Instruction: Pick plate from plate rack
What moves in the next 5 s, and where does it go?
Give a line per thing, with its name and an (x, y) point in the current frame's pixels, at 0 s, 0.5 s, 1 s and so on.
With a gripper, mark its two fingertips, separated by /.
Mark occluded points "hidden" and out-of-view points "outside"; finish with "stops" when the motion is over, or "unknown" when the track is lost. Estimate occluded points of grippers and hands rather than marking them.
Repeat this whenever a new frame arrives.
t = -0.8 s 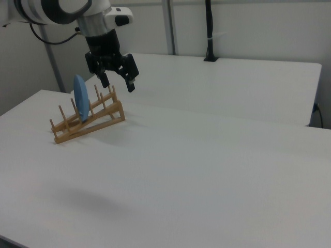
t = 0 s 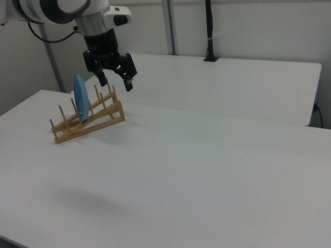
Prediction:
blue plate: (81, 98) (81, 98) (81, 98) (81, 98) (81, 98) (81, 98) (82, 98) (81, 95) (81, 93) (80, 108) (79, 123)
gripper: (130, 90)/(106, 85) (127, 90)/(104, 85) (124, 85)/(99, 85) (100, 72)/(78, 72) (87, 80)/(72, 79) (90, 92)/(78, 91) (88, 94)/(80, 93) (86, 92)/(83, 92) (86, 88)/(84, 88) (83, 72)/(81, 72) (91, 79)/(89, 79)

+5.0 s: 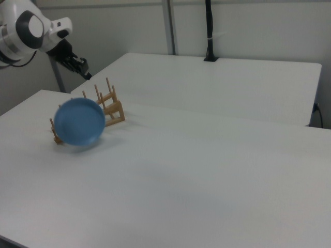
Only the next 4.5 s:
blue plate: (80, 122) (75, 133) (71, 144) (68, 151) stops
gripper: (91, 78)/(89, 78) (103, 88)/(101, 88) (102, 113)/(93, 113) (94, 123)/(75, 124) (90, 129)/(71, 129) (91, 124)/(72, 121) (106, 104)/(88, 100) (128, 94)/(105, 90) (128, 92)/(104, 87) (116, 96)/(92, 92)

